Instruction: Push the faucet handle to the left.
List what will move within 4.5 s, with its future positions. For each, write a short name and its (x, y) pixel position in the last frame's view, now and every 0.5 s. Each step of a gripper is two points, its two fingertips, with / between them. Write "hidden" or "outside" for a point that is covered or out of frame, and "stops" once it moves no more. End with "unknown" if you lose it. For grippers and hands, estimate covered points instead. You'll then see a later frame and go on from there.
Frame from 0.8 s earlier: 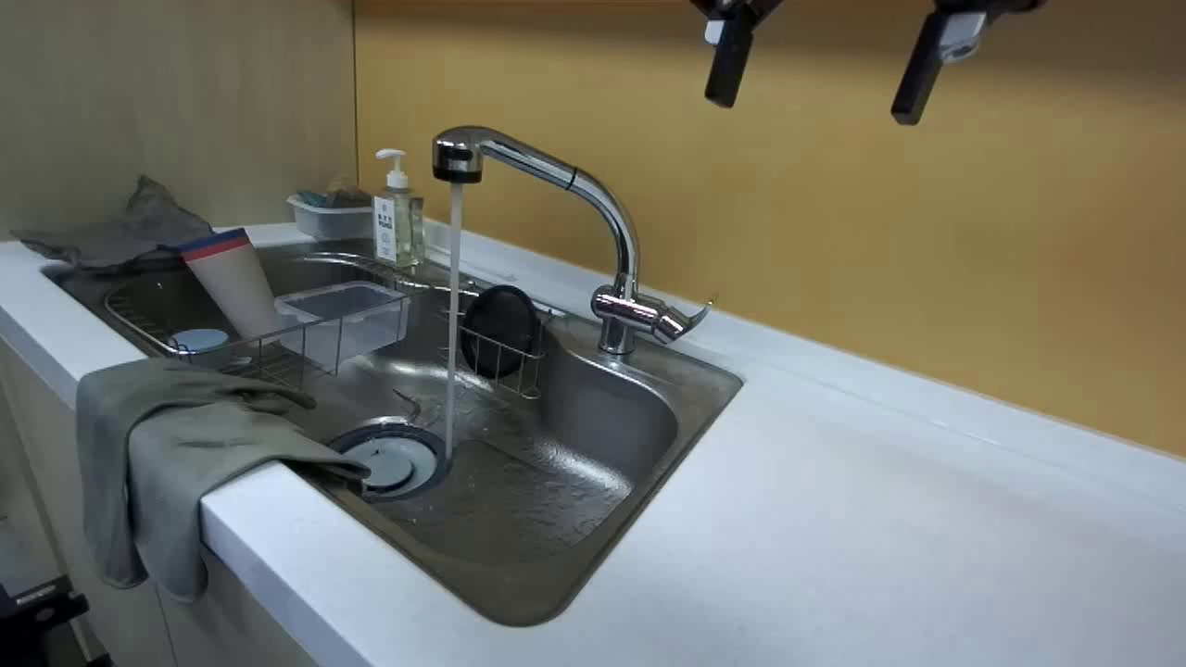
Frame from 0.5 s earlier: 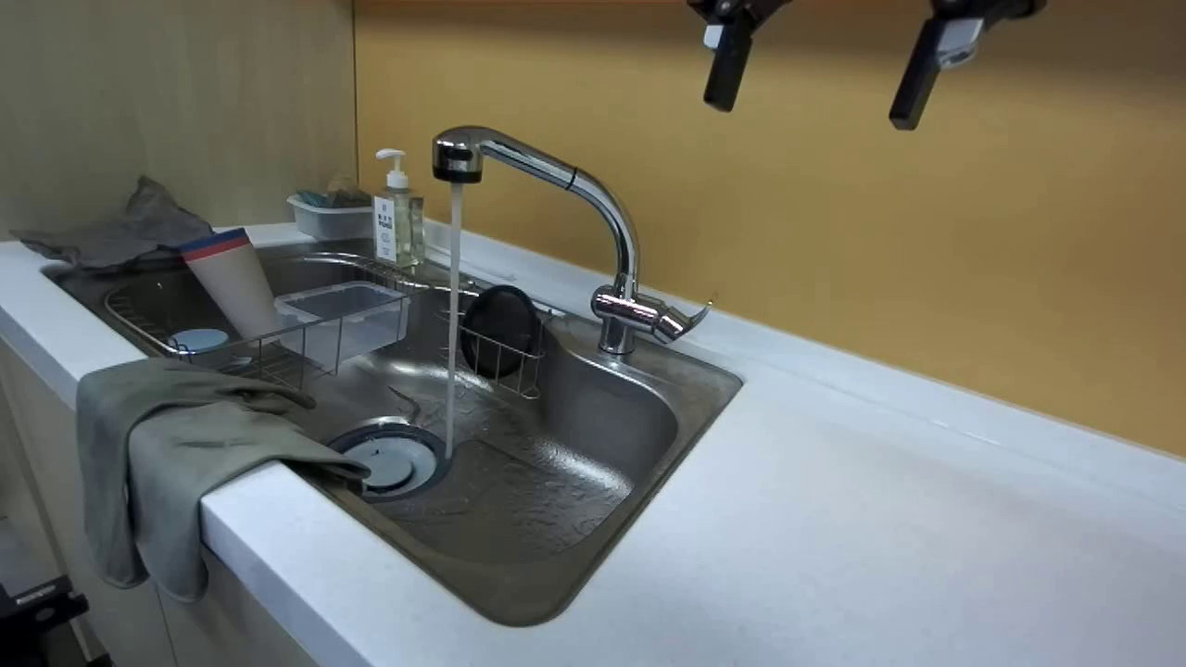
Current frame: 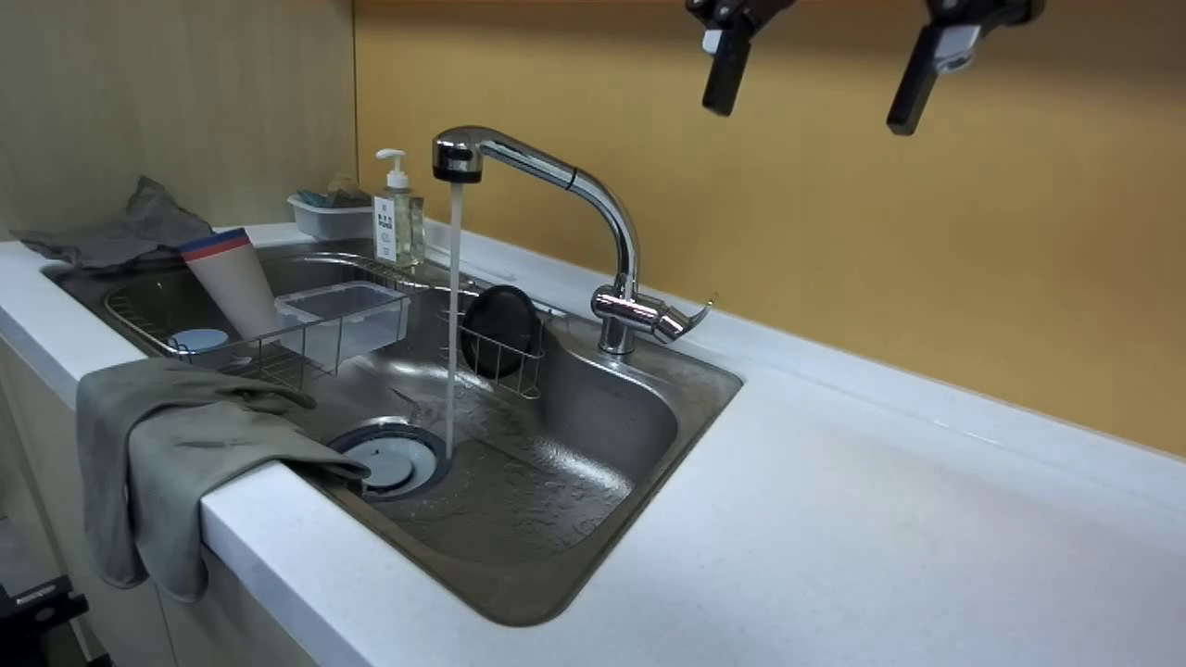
black two-finger robot gripper: (715, 111)/(901, 132) (714, 115)/(899, 135) (650, 202)/(752, 243) (633, 238)/(728, 276) (625, 272)/(700, 308) (630, 279)/(702, 315) (636, 286)/(703, 322) (648, 290)/(710, 327) (666, 288)/(725, 324) (664, 276)/(718, 315)

